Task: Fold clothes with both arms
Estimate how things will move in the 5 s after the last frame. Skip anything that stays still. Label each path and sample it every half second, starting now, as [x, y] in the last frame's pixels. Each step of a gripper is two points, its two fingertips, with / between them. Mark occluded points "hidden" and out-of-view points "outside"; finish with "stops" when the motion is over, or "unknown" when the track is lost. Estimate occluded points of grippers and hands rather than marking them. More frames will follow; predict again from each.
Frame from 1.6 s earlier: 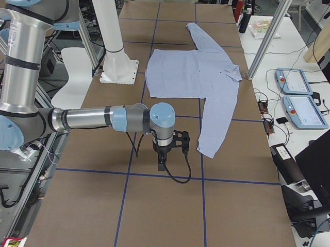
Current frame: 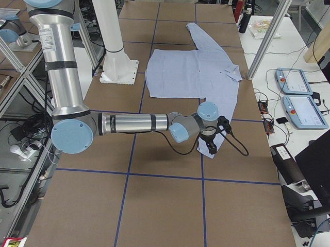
light blue shirt: [197, 82] [197, 82] [197, 82] [197, 82] [197, 82] [197, 82] [197, 80] [196, 78] [195, 76] [194, 74] [193, 72]
robot's right gripper: [203, 138]/[210, 152] [203, 139]/[207, 152] [200, 144]/[202, 154] [199, 145]/[201, 153] [200, 144]/[201, 152] [199, 144]/[200, 152] [200, 144]/[200, 145] [209, 124]/[209, 124] [213, 91]/[213, 91] [212, 67]/[212, 67] [206, 59]/[206, 60]

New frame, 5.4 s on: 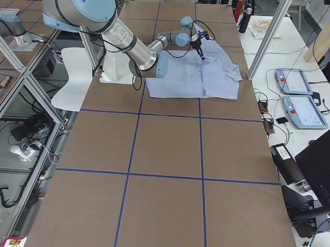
robot's left gripper: outside outside outside outside outside [198, 3]/[196, 7] [195, 13]/[194, 17] [190, 20]/[190, 23] [188, 23]/[188, 25] [188, 24]/[188, 26] [188, 26]/[188, 27]
robot's right gripper: [203, 59]/[203, 59] [202, 53]/[204, 56] [204, 51]/[207, 57] [214, 56]/[217, 63] [218, 69]/[223, 78] [213, 88]/[220, 98] [210, 92]/[217, 103] stops

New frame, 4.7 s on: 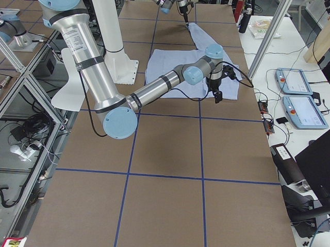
robot's left gripper: [188, 24]/[188, 27] [188, 27]/[188, 27] [188, 27]/[188, 27] [196, 27]/[196, 27] [202, 37]/[202, 38] [202, 53]/[202, 53] [204, 59]/[204, 60] [203, 62]/[203, 62] [204, 61]/[204, 61] [203, 62]/[203, 62] [194, 69]/[194, 69]

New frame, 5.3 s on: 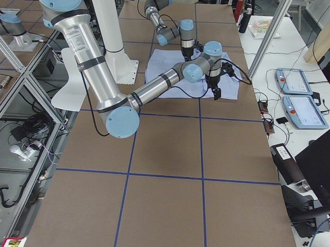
robot's left gripper: [188, 74]/[188, 74] [184, 73]/[185, 77] [181, 63]/[180, 67] [174, 47]/[172, 52] [167, 43]/[165, 48] [160, 46]/[158, 51] [159, 47]/[158, 52] [158, 49]/[158, 52] stops
robot's right gripper: [209, 89]/[216, 99] [207, 86]/[213, 96] [192, 77]/[195, 87] [167, 76]/[167, 86] [154, 83]/[153, 92] stops

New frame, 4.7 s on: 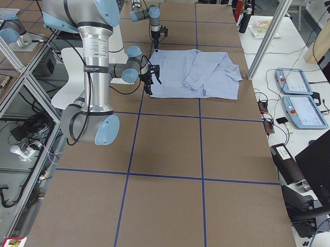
robot's right gripper: [152, 85]/[151, 94] [152, 85]/[151, 95] [151, 88]/[150, 99] [154, 88]/[152, 99] [153, 89]/[151, 98] [152, 93]/[151, 98] [151, 93]/[149, 98] [150, 96]/[150, 97] [151, 96]/[151, 97] [151, 94]/[151, 94] [152, 93]/[152, 94]

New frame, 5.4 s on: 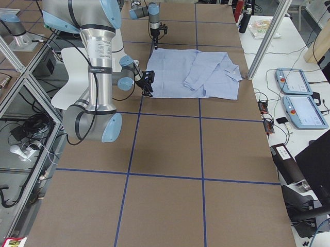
light blue shirt: [192, 75] [192, 75] [192, 75] [192, 75] [192, 75] [192, 75] [189, 74] [184, 73] [179, 72] [183, 72] [187, 72]
robot's left gripper: [157, 50]/[157, 50] [156, 50]/[156, 50] [156, 50]/[156, 50] [156, 50]/[156, 50] [156, 50]/[156, 50] [156, 50]/[156, 50] [155, 46]/[155, 46] [144, 30]/[144, 30] [151, 30]/[151, 30] [178, 34]/[178, 34] [192, 34]/[192, 34]
robot's right gripper: [152, 92]/[152, 97] [152, 94]/[152, 98] [152, 95]/[152, 98] [152, 95]/[152, 98] [152, 95]/[152, 97] [152, 96]/[152, 96] [152, 88]/[152, 89] [142, 74]/[142, 74] [156, 71]/[156, 71] [184, 77]/[184, 77] [202, 81]/[202, 81]

